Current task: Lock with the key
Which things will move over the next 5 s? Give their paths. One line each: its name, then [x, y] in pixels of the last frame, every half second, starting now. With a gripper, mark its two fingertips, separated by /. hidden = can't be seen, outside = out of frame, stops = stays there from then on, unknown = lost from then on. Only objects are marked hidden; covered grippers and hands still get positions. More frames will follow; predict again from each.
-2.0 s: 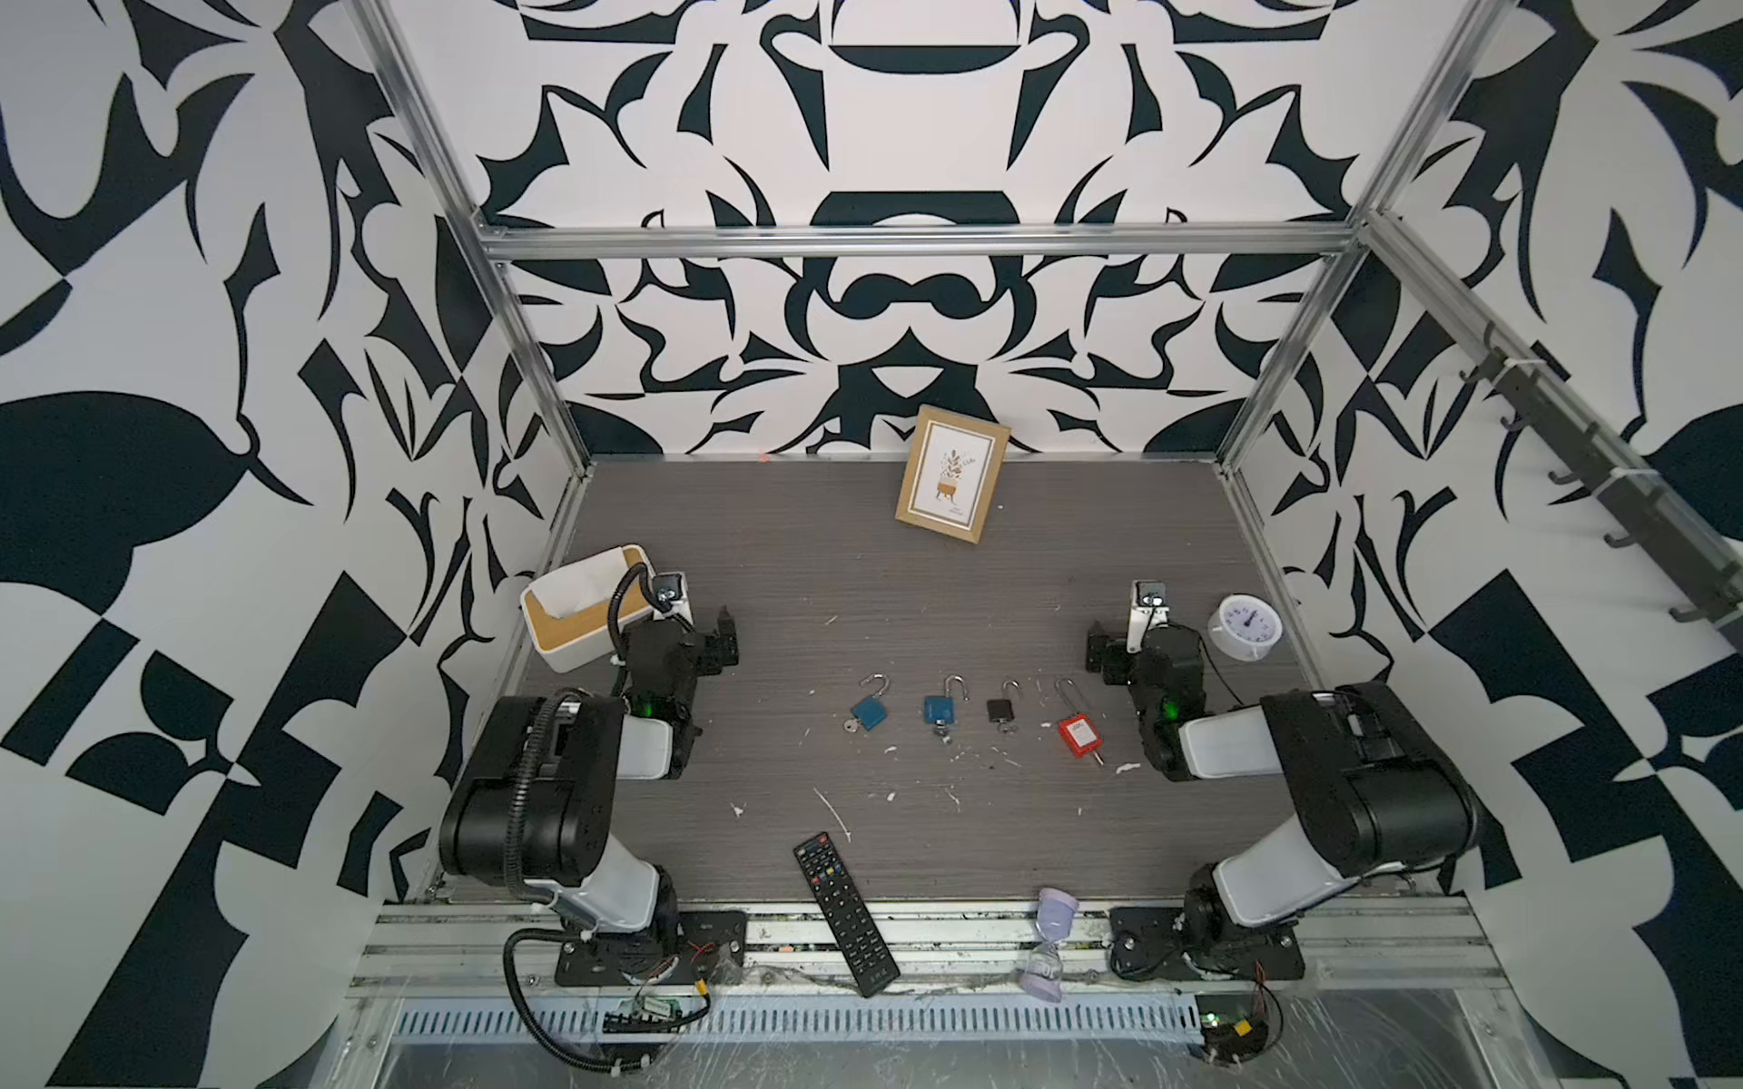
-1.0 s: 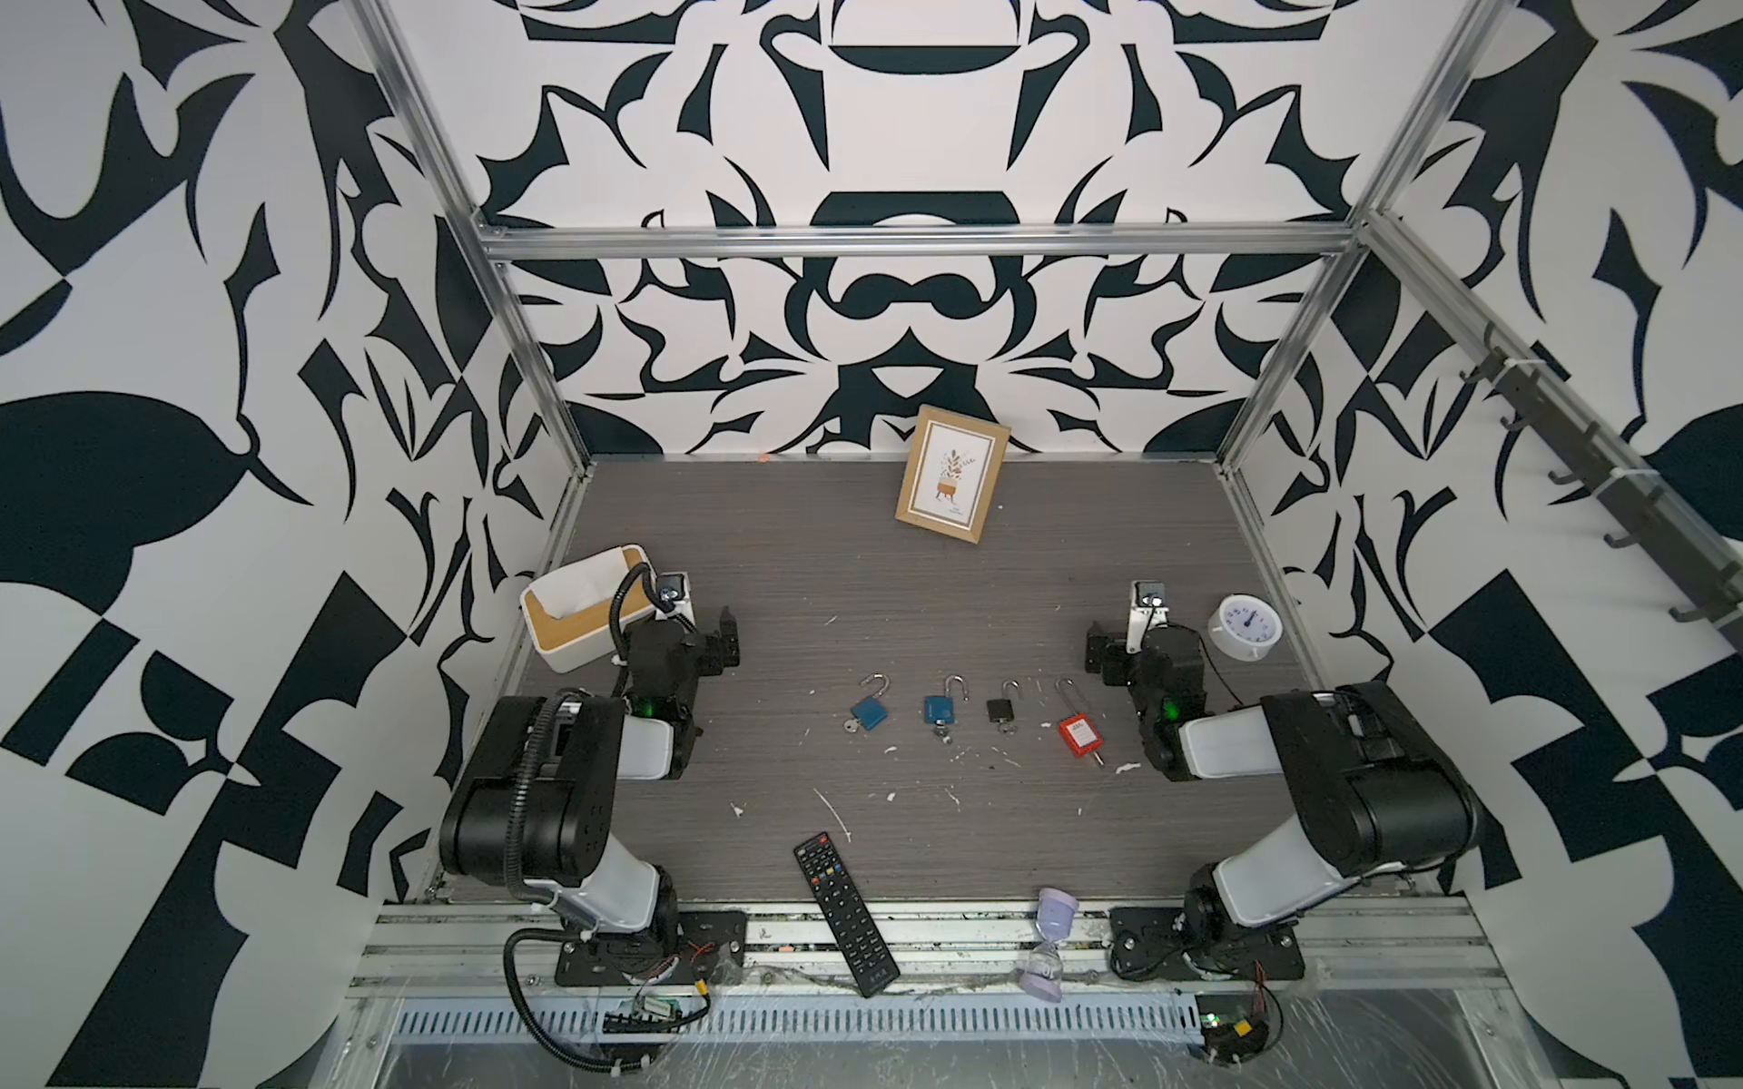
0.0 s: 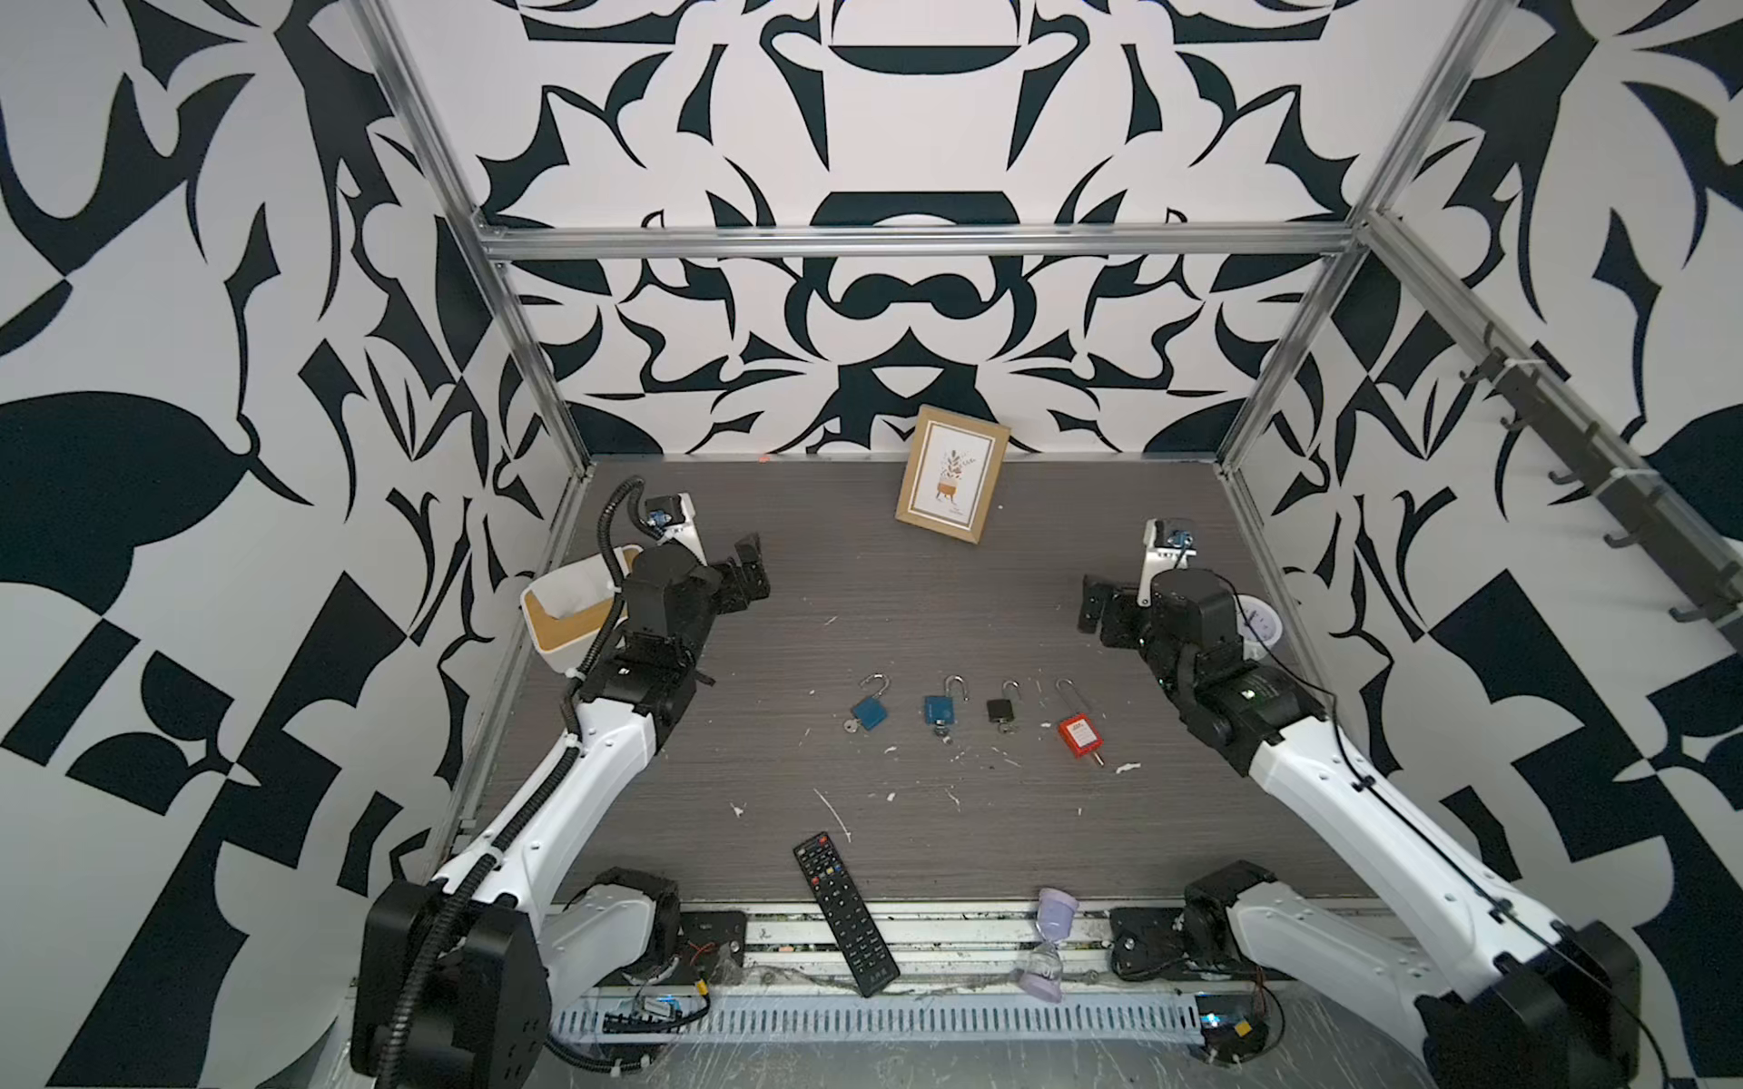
red padlock: [1076, 730] [1076, 730] hidden hidden hidden hidden hidden hidden hidden hidden [936, 709]
robot's left gripper: [686, 550]/[758, 538] [787, 641]/[843, 639] [804, 661]/[855, 655] [817, 667]/[868, 662] [822, 666]/[873, 661] [824, 667]/[875, 663] [824, 668]/[876, 663] [825, 669]/[875, 664] [827, 669]/[876, 665] [839, 673]/[884, 664] [888, 662]/[916, 650]
robot's right gripper: [1086, 579]/[1163, 584] [1084, 690]/[1156, 700] [1068, 710]/[1123, 717] [1058, 726]/[1105, 734] [1053, 737]/[1093, 742] [1054, 729]/[1092, 729] [1057, 730]/[1092, 730] [1056, 733]/[1092, 733] [1054, 736]/[1083, 735] [989, 713]/[1015, 706] [922, 723]/[941, 712]

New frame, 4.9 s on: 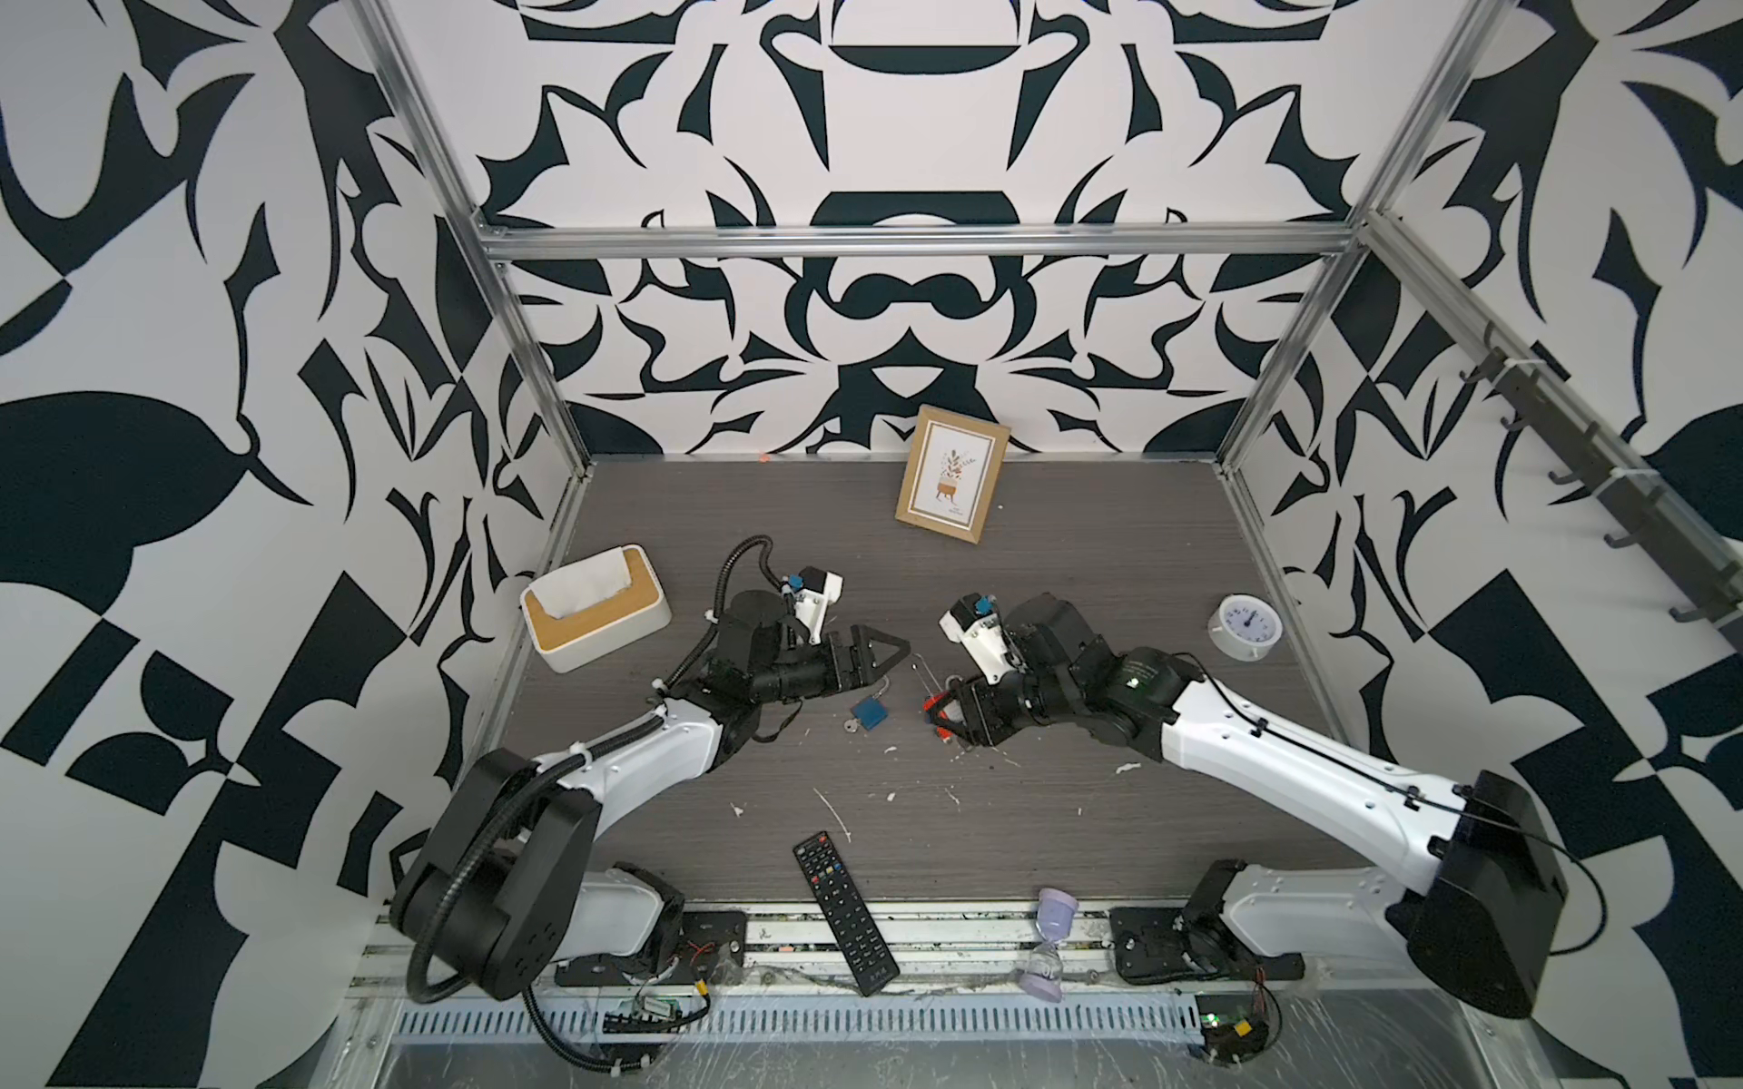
red padlock: [940, 708] [924, 713] [919, 702] [916, 697] [910, 685] [895, 629] [883, 626] [888, 622] [894, 619] [899, 613] [942, 620]
robot's left gripper: [876, 659]/[910, 649] [913, 648]/[924, 637] [916, 654]/[922, 646] [917, 653]/[921, 649] [916, 649]/[917, 648] [884, 596]/[885, 596] [863, 596]/[864, 595] [865, 596]/[865, 594] [871, 591]/[872, 589] [874, 587]/[875, 586] [856, 614]/[887, 610]
robot's right gripper: [931, 715]/[952, 704] [914, 725]/[934, 714] [907, 707]/[927, 696] [908, 702]/[929, 691] [902, 694]/[929, 681] [921, 662]/[964, 636] [922, 638]/[955, 599] [895, 645]/[921, 609] [891, 641]/[910, 616] [894, 625]/[902, 616] [946, 621]/[953, 619]

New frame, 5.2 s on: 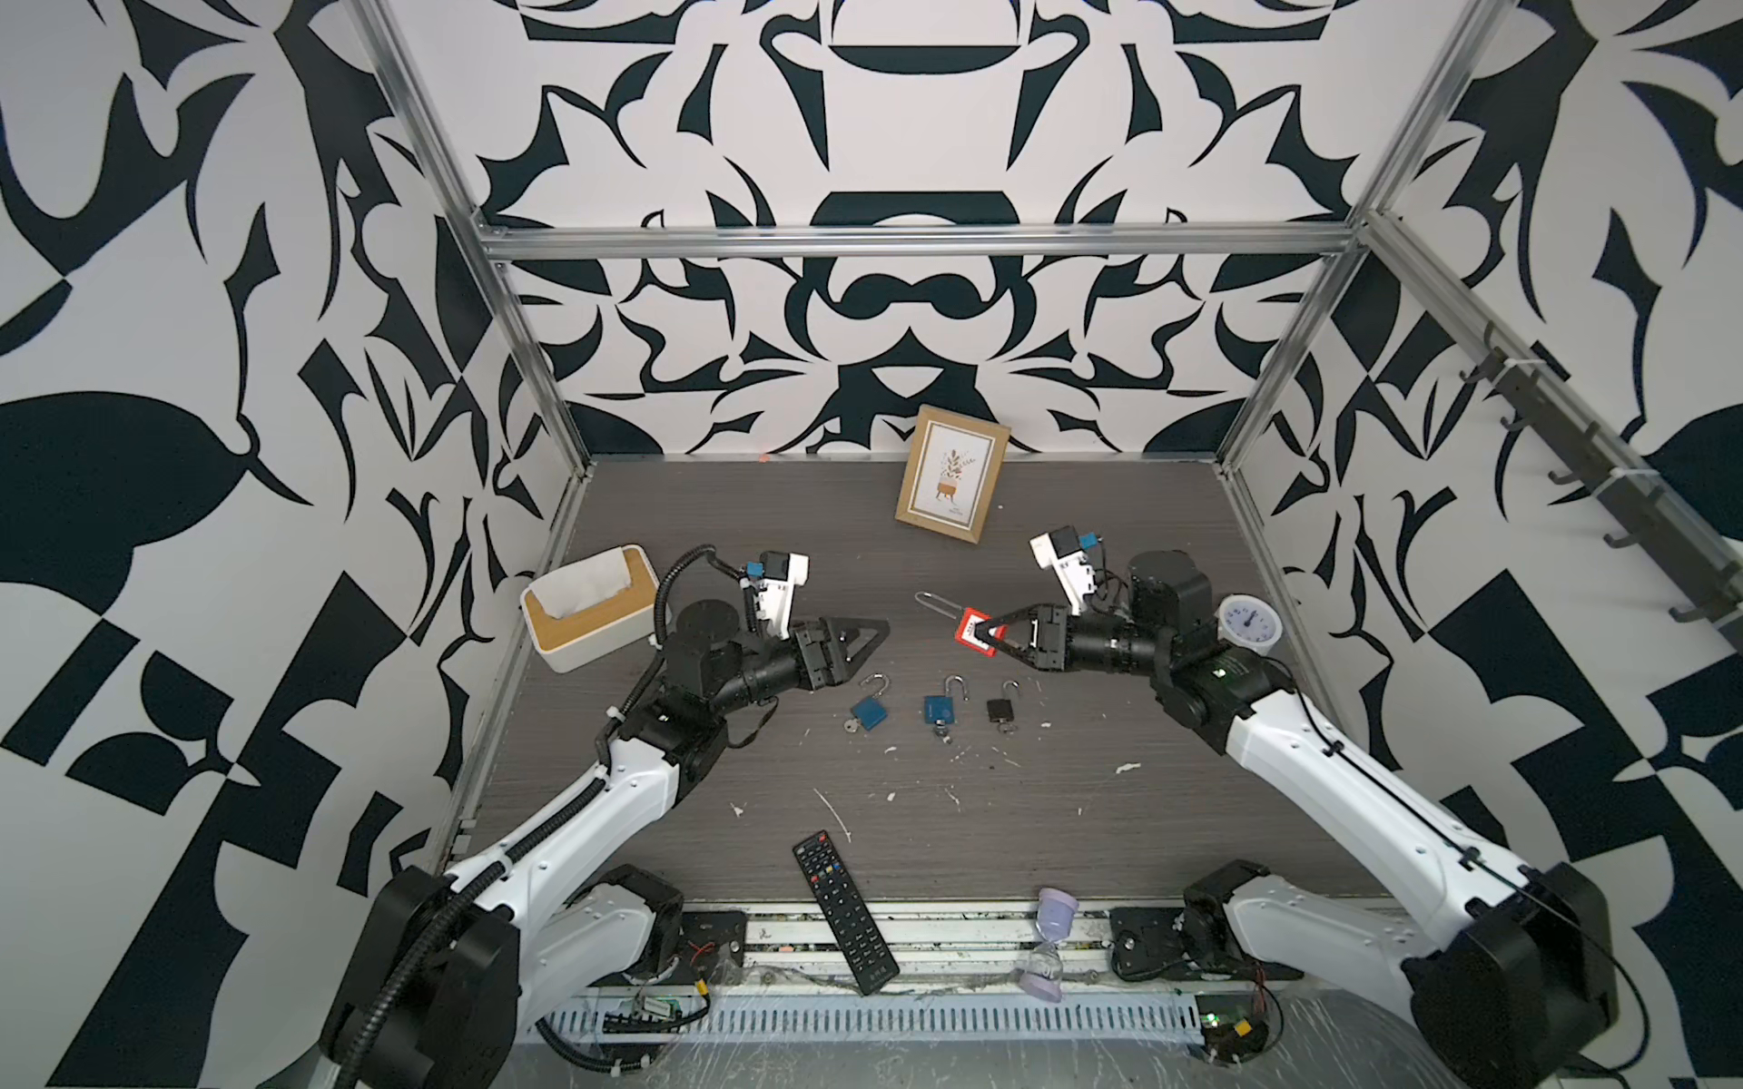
red padlock: [970, 626] [966, 660] [964, 657] [961, 659] [956, 661] [953, 659] [952, 653] [944, 643] [942, 647] [956, 667] [953, 668]
robot's left gripper: [858, 628]/[887, 627] [891, 623]/[898, 609] [899, 641]/[911, 631] [899, 645]/[915, 638] [913, 645]/[926, 643] [912, 641]/[917, 640] [911, 633]/[912, 633] [916, 628]/[917, 628] [904, 641]/[918, 639] [896, 641]/[904, 640] [919, 665]/[926, 666]
robot's right gripper: [975, 631]/[980, 631] [975, 664]/[979, 664] [972, 657]/[976, 658] [966, 660]/[969, 662] [960, 662]/[963, 665] [961, 661]/[963, 663] [959, 656]/[959, 657] [949, 645]/[949, 646] [950, 644]/[951, 646] [963, 665]/[963, 668] [956, 669]/[956, 672]

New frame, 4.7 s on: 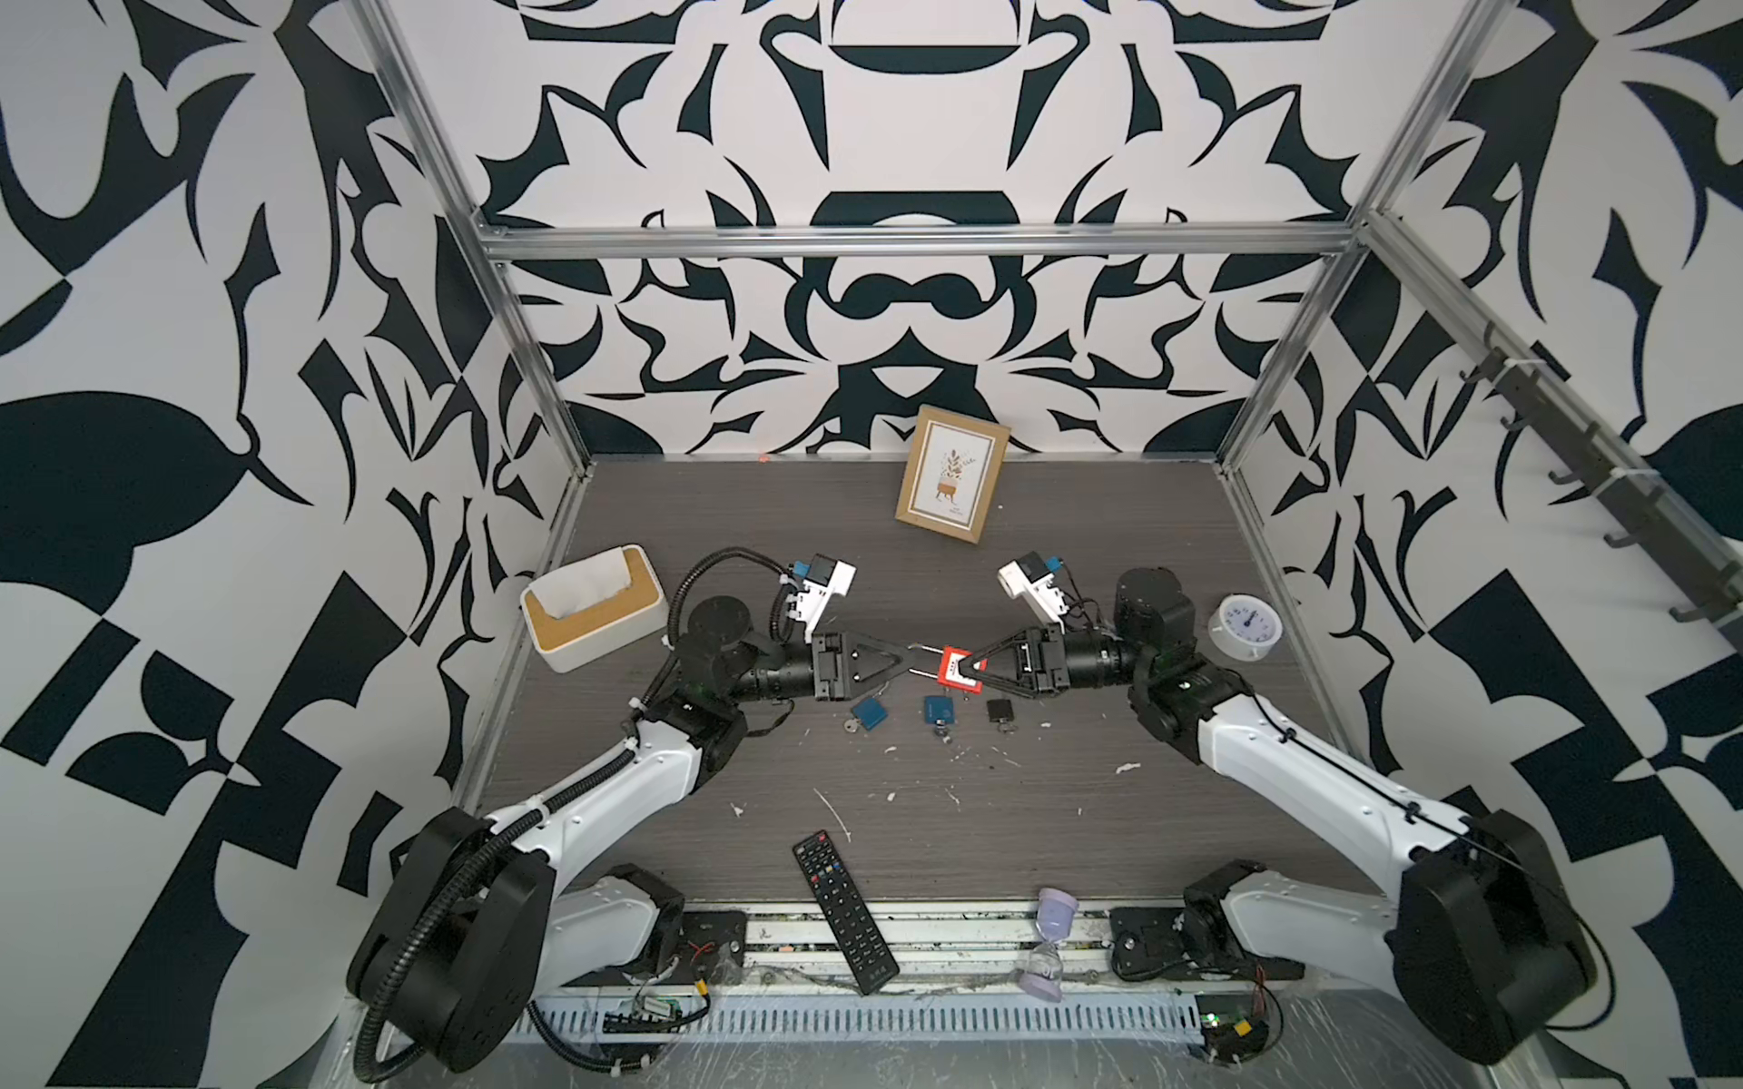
red padlock: [956, 670] [951, 667] [946, 665] [945, 664] [947, 653] [944, 638] stops
robot's left gripper: [909, 660]/[916, 660] [930, 667]/[936, 669] [940, 671]/[945, 672] [945, 671]/[949, 671] [944, 658]/[948, 657] [935, 640]/[939, 637] stops
robot's right gripper: [960, 668]/[960, 670] [950, 672]/[949, 675] [947, 669]/[947, 671] [949, 668]/[949, 669] [953, 651]/[955, 654] [1012, 626]/[1016, 640] [1008, 616]/[1007, 634] [993, 620]/[992, 631] [981, 632]/[980, 638] stops

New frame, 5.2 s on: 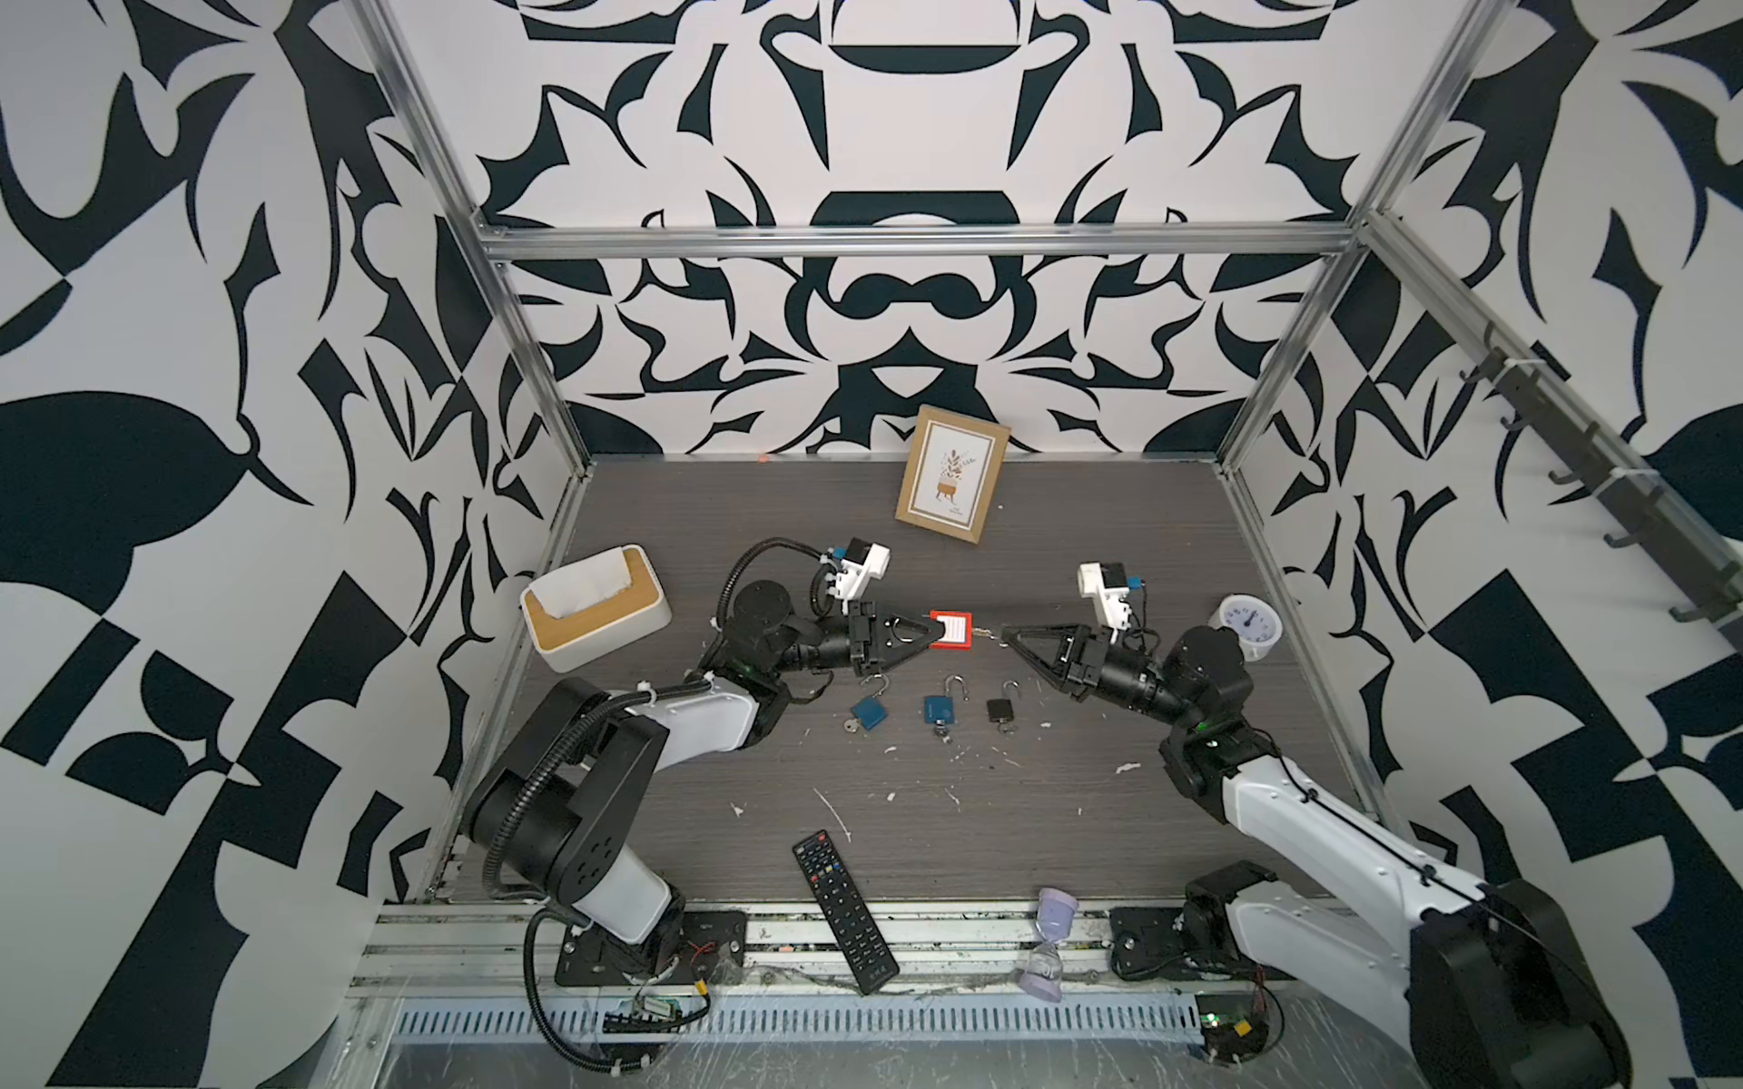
red padlock: [945, 629] [930, 639] [926, 639] [940, 648] [961, 662] [967, 659] [979, 667] [1007, 669] [1046, 667] [1068, 689] [1079, 692]
small silver key: [994, 632] [1047, 641] [1090, 682] [1106, 675] stops
robot's left gripper: [942, 634]/[943, 629] [925, 641]/[932, 641] [916, 644]/[926, 646] [933, 651]/[942, 652] [954, 663]/[965, 666] [959, 661]/[971, 664] [973, 669]/[984, 673] [1003, 655]/[1014, 659] [1046, 662]/[1054, 668] [1062, 683]/[1069, 690] [1076, 684]/[1082, 693]
robot's right gripper: [1004, 633]/[1004, 634] [1057, 641]/[1057, 642] [1097, 682]/[1098, 683] [1112, 681]/[1113, 682] [1111, 685]/[1112, 687] [1123, 691]/[1125, 695] [1113, 690]/[1119, 700] [1131, 685]/[1139, 697] [1142, 687]/[1150, 698] [1130, 690]/[1138, 700] [1124, 692]/[1132, 703]

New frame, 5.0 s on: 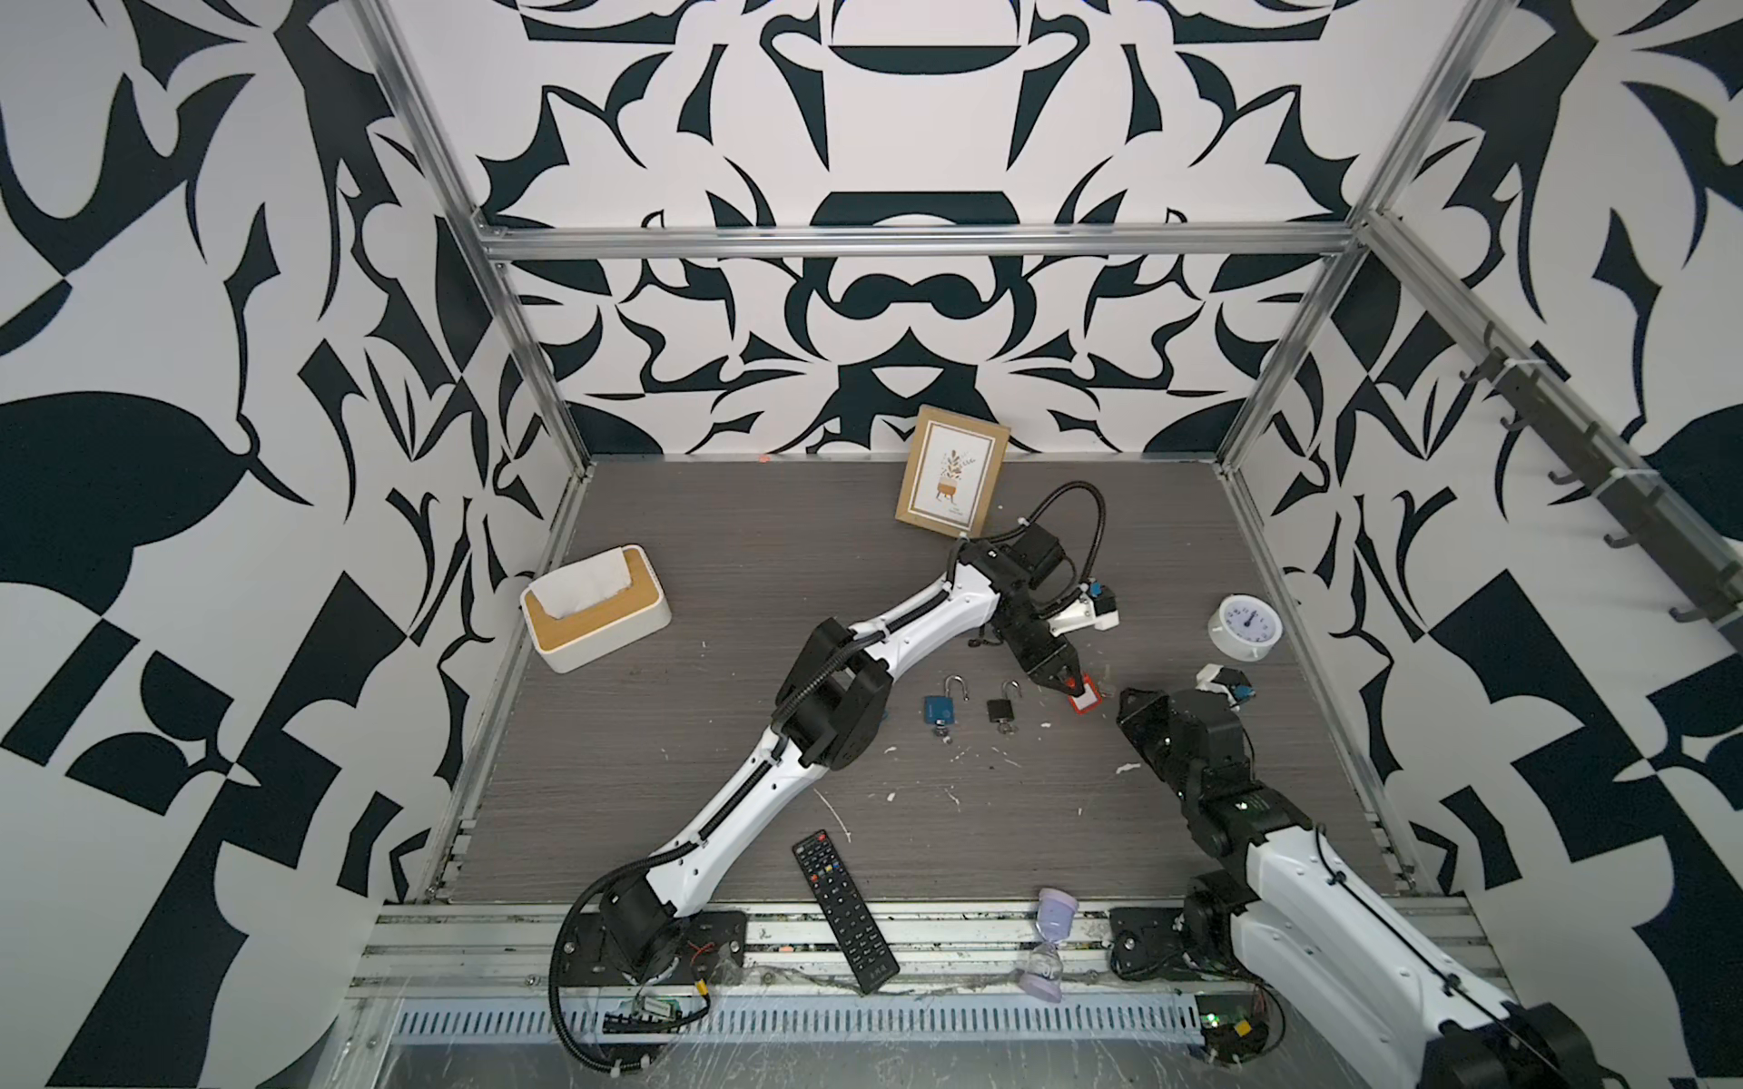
robot's left gripper: [1076, 684]/[1082, 693] [1075, 674]/[1087, 694] [1071, 642]/[1087, 666] [962, 539]/[1014, 570] [880, 660]/[933, 677] [841, 651]/[895, 660] [846, 653]/[898, 660] [857, 660]/[906, 668] stops
robot's right gripper: [1124, 692]/[1132, 703] [1115, 688]/[1123, 698] [1106, 691]/[1113, 701] [1076, 663]/[1087, 670] [988, 666]/[1021, 668] [988, 679]/[1024, 680] [981, 692]/[1016, 690] [980, 700]/[1012, 699] [987, 712]/[1017, 710] [990, 712]/[1013, 711] [981, 707]/[1001, 703]

